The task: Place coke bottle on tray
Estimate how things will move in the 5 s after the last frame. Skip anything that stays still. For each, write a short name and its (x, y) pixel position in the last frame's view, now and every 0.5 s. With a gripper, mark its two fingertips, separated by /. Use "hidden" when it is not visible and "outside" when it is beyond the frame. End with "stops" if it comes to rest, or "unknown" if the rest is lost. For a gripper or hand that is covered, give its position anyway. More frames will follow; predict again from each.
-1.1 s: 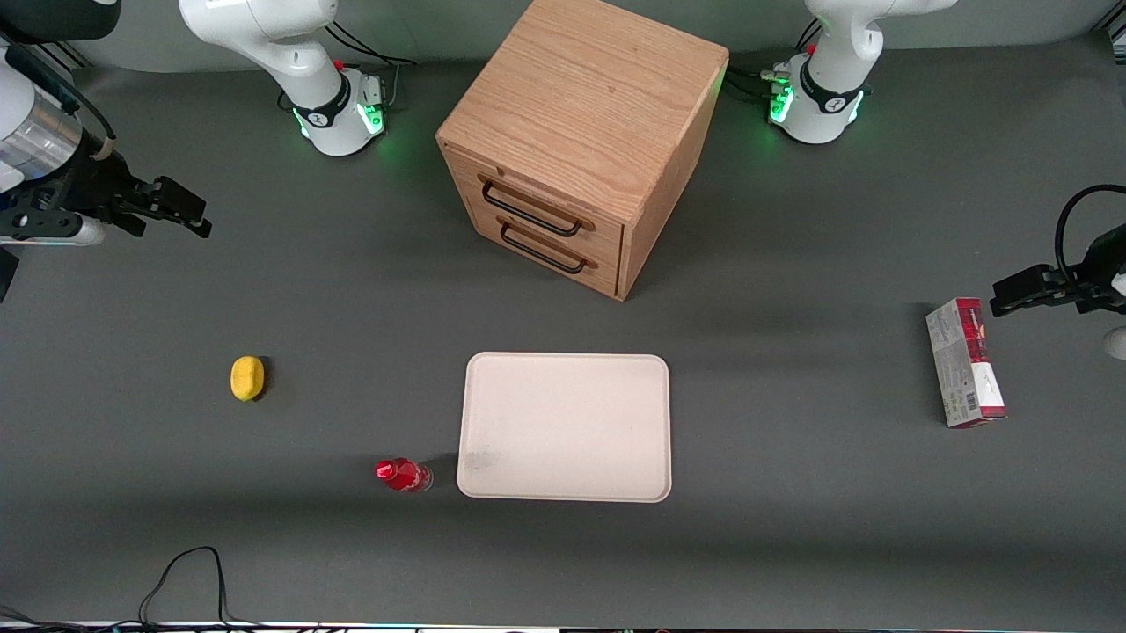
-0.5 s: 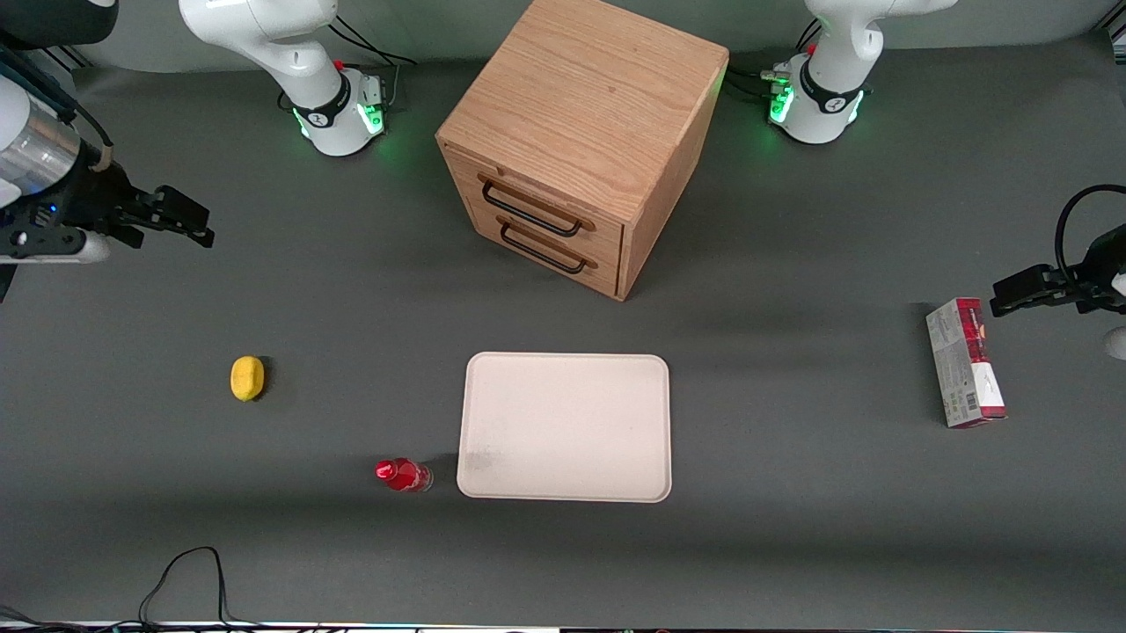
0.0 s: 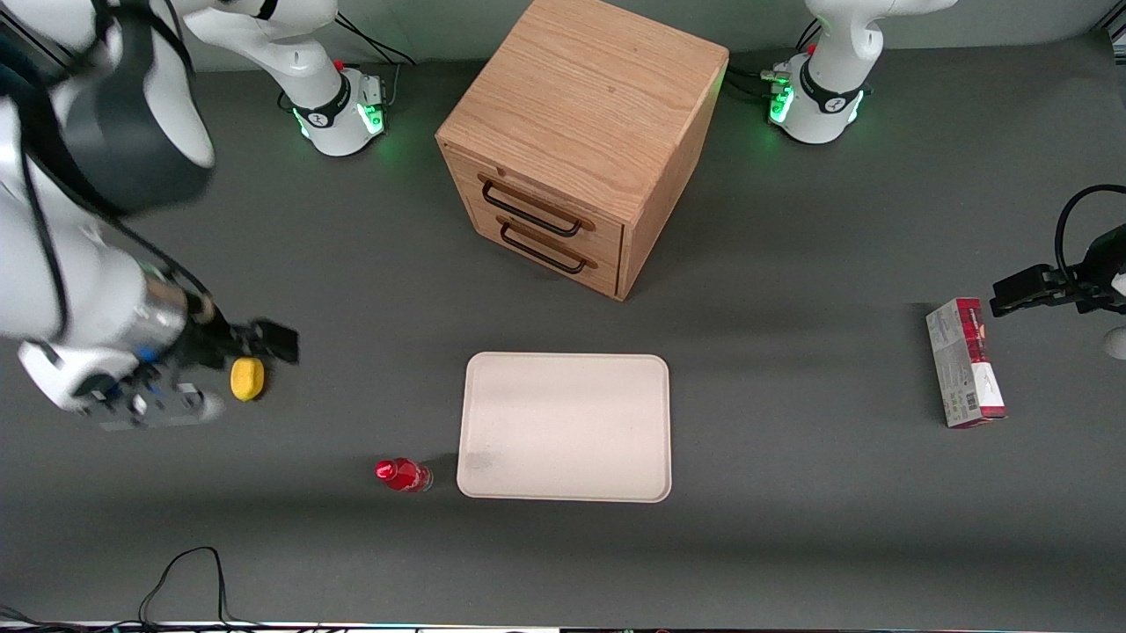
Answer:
red coke bottle: (403, 475) (403, 475) (403, 475) (402, 476) (391, 485) (409, 454) (433, 414) (451, 426) (469, 446) (482, 462) (482, 462)
gripper: (227, 362)/(294, 357) (306, 445)/(366, 440) (357, 468)/(411, 463) (369, 469)/(413, 464) (375, 472)/(396, 470) (351, 432)/(375, 429) (387, 391)/(413, 385) (443, 420)/(465, 415) (457, 439)/(477, 433) (460, 454)/(481, 448) (428, 466)/(483, 452)

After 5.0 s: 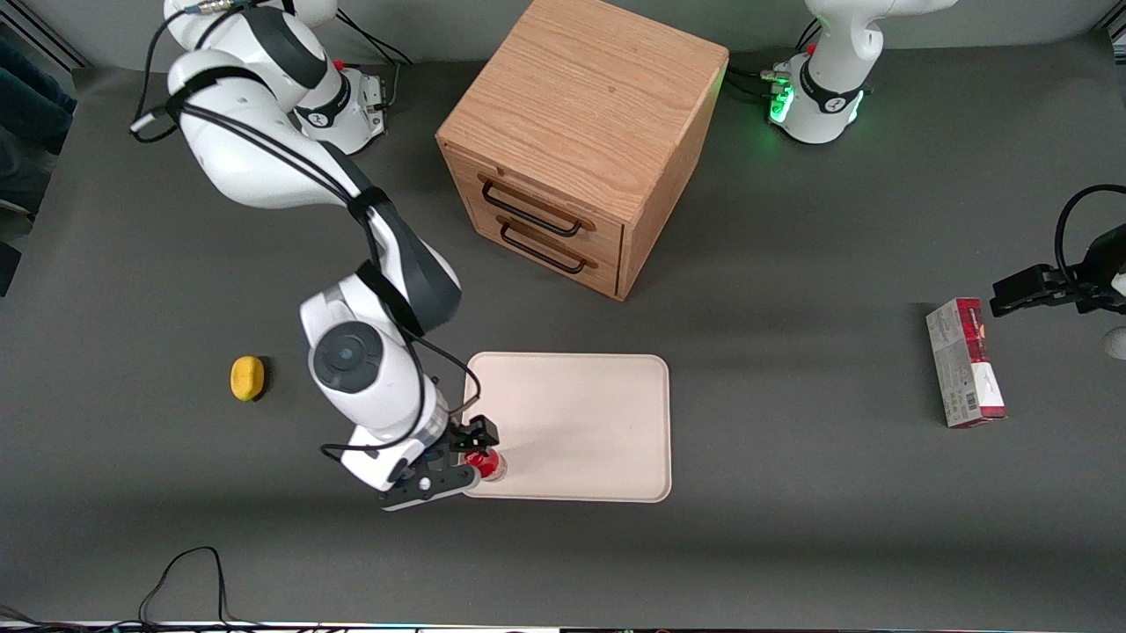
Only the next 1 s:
gripper: (428, 466)/(483, 452) (303, 391)/(367, 382) (166, 266)/(227, 263)

